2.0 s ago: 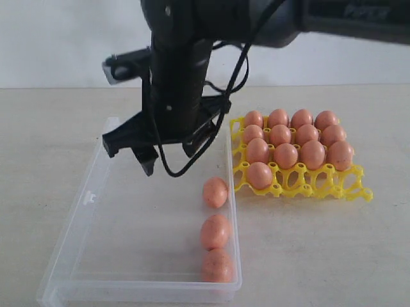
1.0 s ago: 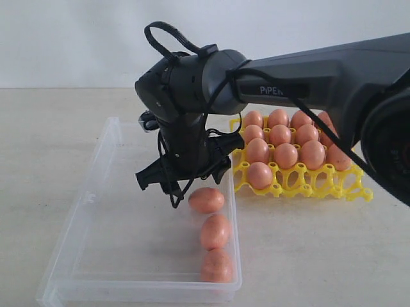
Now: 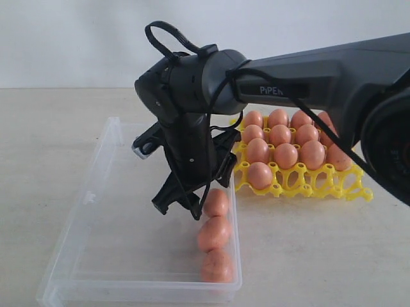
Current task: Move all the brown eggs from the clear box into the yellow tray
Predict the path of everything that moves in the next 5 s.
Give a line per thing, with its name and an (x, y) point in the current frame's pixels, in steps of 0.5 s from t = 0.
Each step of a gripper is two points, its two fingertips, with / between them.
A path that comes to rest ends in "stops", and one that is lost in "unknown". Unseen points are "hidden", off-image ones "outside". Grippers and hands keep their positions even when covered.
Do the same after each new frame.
brown egg: (216, 203) (206, 212) (179, 160) hidden (308, 114) (294, 157) (284, 169) (284, 168) (286, 164) (288, 164) (290, 173)
brown egg: (214, 233) (213, 237) (205, 226) (215, 230) stops
robot's right gripper: (193, 214)/(219, 186) (188, 225)/(212, 206) (155, 163)/(178, 146) (192, 63)/(223, 59) (291, 104)/(308, 93) (273, 171)/(283, 162) (264, 173)/(279, 163) (265, 172)/(282, 162) (269, 165)/(286, 153) (270, 167)/(288, 154) (267, 163)/(286, 150)

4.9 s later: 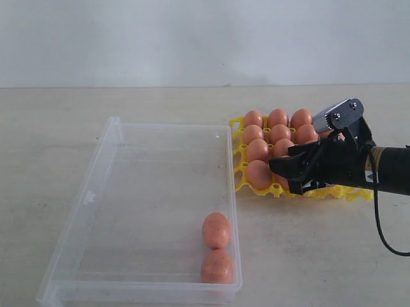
brown egg: (217, 231) (217, 231) (217, 231) (217, 231) (217, 231) (217, 231) (218, 234) (174, 174) (224, 92) (354, 118) (333, 152)
brown egg: (217, 267) (217, 267) (217, 267) (217, 267) (217, 267) (217, 267) (231, 270) (238, 271) stops
clear plastic box: (152, 215) (152, 215) (152, 215) (152, 215) (152, 215) (152, 215) (161, 218) (166, 220) stops
robot's right gripper: (268, 165)/(286, 152) (208, 91)/(213, 86) (235, 89)/(235, 89) (160, 205)/(176, 196) (150, 211)/(193, 201) (169, 219)/(209, 207) (200, 251)/(238, 237) (162, 204)/(190, 192) (283, 72)/(311, 82) (336, 117)/(353, 117) (312, 172)/(331, 165)

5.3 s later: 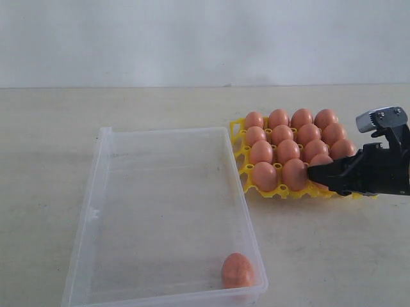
brown egg: (322, 170) (321, 170) (323, 170) (329, 171) stops
clear plastic box: (166, 220) (166, 220) (166, 220) (166, 220) (166, 220) (166, 220) (166, 220) (166, 220) (168, 220) (171, 220) (175, 219)
robot's right gripper: (308, 173)/(326, 166) (307, 172)/(326, 165) (307, 173)/(326, 166) (306, 160)/(335, 151) (320, 42)/(337, 34) (277, 58)/(277, 58) (165, 193)/(191, 184) (164, 231)/(209, 222) (205, 269)/(249, 255) (211, 265)/(254, 251) (203, 262)/(245, 251)

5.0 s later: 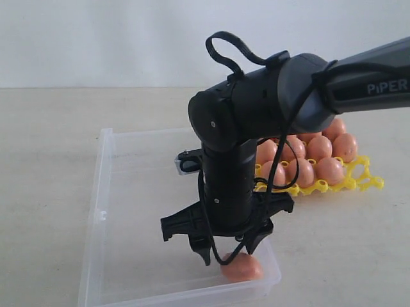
brown egg: (242, 268) (243, 269) (230, 251) (200, 148) (304, 53) (334, 108) (364, 163) (368, 158) (364, 156) (356, 161) (357, 166)
robot's right gripper: (203, 262)/(245, 251) (212, 283)/(251, 266) (220, 282)/(251, 265) (132, 143)/(163, 134) (382, 24)/outside outside (346, 156)/(365, 154) (351, 149)/(371, 146) (340, 149)/(359, 147) (336, 153)/(356, 149) (328, 152)/(362, 149)

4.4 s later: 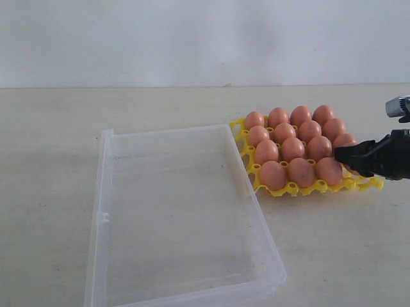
robot's right gripper: (335, 153)/(356, 149) (328, 152)/(362, 149) (334, 130)/(370, 123) (383, 53)/(383, 53) outside outside outside outside outside outside outside

